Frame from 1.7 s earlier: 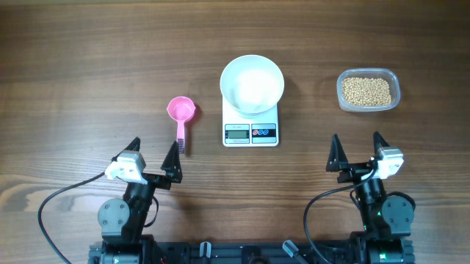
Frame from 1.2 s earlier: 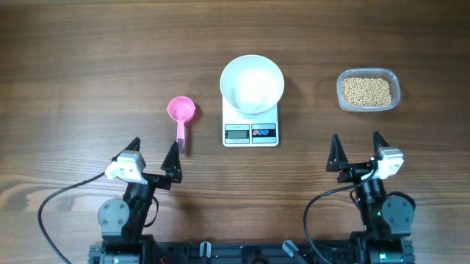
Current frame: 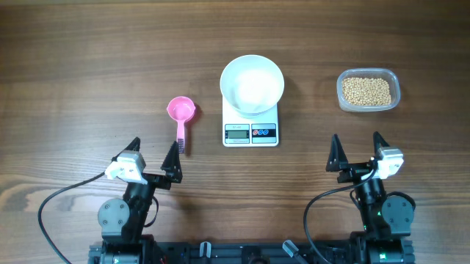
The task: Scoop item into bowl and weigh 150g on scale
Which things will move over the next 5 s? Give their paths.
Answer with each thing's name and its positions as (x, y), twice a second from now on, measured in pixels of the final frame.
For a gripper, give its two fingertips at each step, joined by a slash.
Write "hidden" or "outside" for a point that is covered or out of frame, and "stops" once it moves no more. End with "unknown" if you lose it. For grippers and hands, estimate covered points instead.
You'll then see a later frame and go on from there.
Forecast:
robot's left gripper: (139, 139)/(175, 143) (139, 139)/(175, 143) (139, 139)/(175, 143) (139, 139)/(175, 143) (139, 128)/(180, 146) (107, 122)/(156, 132) (135, 119)/(173, 112) (135, 130)/(172, 112) (139, 127)/(175, 109) (144, 118)/(179, 100) (142, 123)/(177, 104)
robot's right gripper: (335, 136)/(374, 133) (335, 136)/(374, 133) (335, 136)/(373, 133) (335, 136)/(374, 133) (335, 136)/(373, 133) (335, 136)/(374, 133) (335, 136)/(374, 133) (335, 136)/(373, 133) (338, 133)/(378, 130) (366, 139)/(415, 129) (372, 78)/(433, 67)

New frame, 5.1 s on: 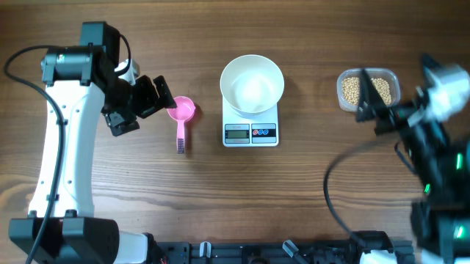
pink measuring scoop: (181, 117) (181, 117) (181, 117) (181, 117) (181, 117) (181, 117) (181, 117) (180, 117) (179, 112) (175, 68) (196, 12)
robot's left gripper: (141, 126)/(175, 106) (144, 135)/(173, 113) (153, 141)/(182, 123) (169, 137)/(191, 121) (174, 132)/(190, 123) (179, 134)/(192, 125) (182, 131)/(190, 126) (183, 130)/(189, 127) (190, 127)/(190, 127) (188, 76)/(188, 76) (212, 23)/(212, 23)
robot's right gripper: (355, 68)/(410, 49) (299, 66)/(321, 41) (307, 75)/(336, 70) (309, 74)/(338, 73) (309, 73)/(339, 74) (309, 73)/(339, 74) (309, 73)/(339, 74) (309, 73)/(339, 74) (310, 72)/(339, 72) (312, 59)/(338, 62) (272, 58)/(283, 69)

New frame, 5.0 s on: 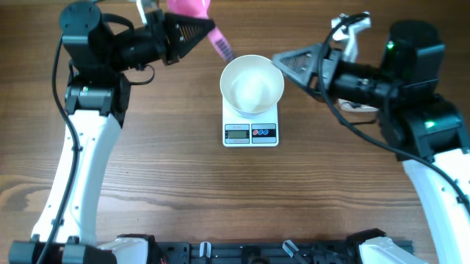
pink measuring scoop: (196, 12) (204, 6) (208, 1) (212, 3) (221, 6) (222, 7) (223, 8) stops
robot's left gripper: (212, 23)/(212, 23) outside (225, 1)/(225, 1) (227, 2)/(227, 2) (242, 14)/(242, 14) (242, 14)/(242, 13) (243, 15)/(243, 15) stops
robot's right gripper: (272, 58)/(283, 69) (261, 18)/(264, 33) (249, 10)/(251, 24) (248, 18)/(251, 33) (247, 20)/(249, 33) (247, 25)/(249, 33) (248, 24)/(250, 32) (249, 24)/(250, 29) (250, 25)/(250, 28) (250, 27)/(250, 27) (251, 22)/(253, 27)

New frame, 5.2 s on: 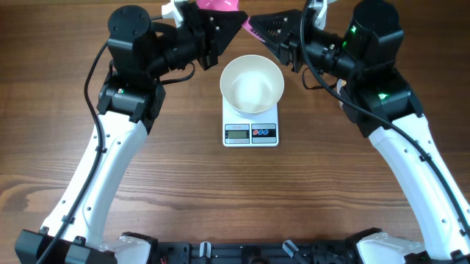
pink measuring scoop: (225, 11) (225, 11) (225, 10) (230, 7) (255, 5) (355, 21) (400, 65) (423, 46) (400, 59) (401, 52) (411, 34)
robot's left gripper: (245, 17)/(245, 17) (245, 17)/(245, 17) (245, 17)/(245, 17) (245, 20)/(245, 15) (245, 32)/(247, 7) (236, 59)/(248, 43) (209, 73)/(209, 73) (221, 111)/(224, 110) (246, 124)/(246, 124) (254, 134)/(254, 134) (253, 141)/(253, 141)
robot's right gripper: (252, 21)/(253, 26) (251, 23)/(252, 27) (250, 26)/(251, 29) (250, 28)/(250, 28) (282, 9)/(282, 10) (369, 35)/(369, 35) (403, 73)/(403, 73) (417, 59)/(418, 59) (401, 70)/(402, 70) (403, 64)/(403, 64) (414, 44)/(415, 44)

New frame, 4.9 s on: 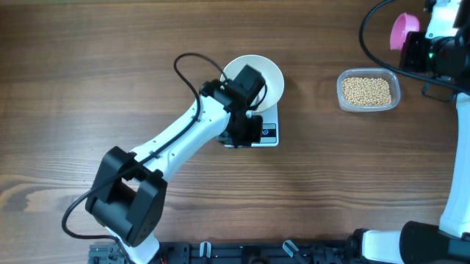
robot's left gripper: (251, 143)/(251, 143) (260, 127)/(260, 127) (252, 122)/(252, 122) (262, 127)/(262, 127) (259, 129)/(259, 129) (257, 127)/(257, 127) (256, 129)/(256, 129) (258, 129)/(258, 130) stops
robot's right gripper: (411, 47)/(412, 47) (421, 37)/(421, 37) (417, 42)/(417, 43) (415, 48)/(415, 48) stops

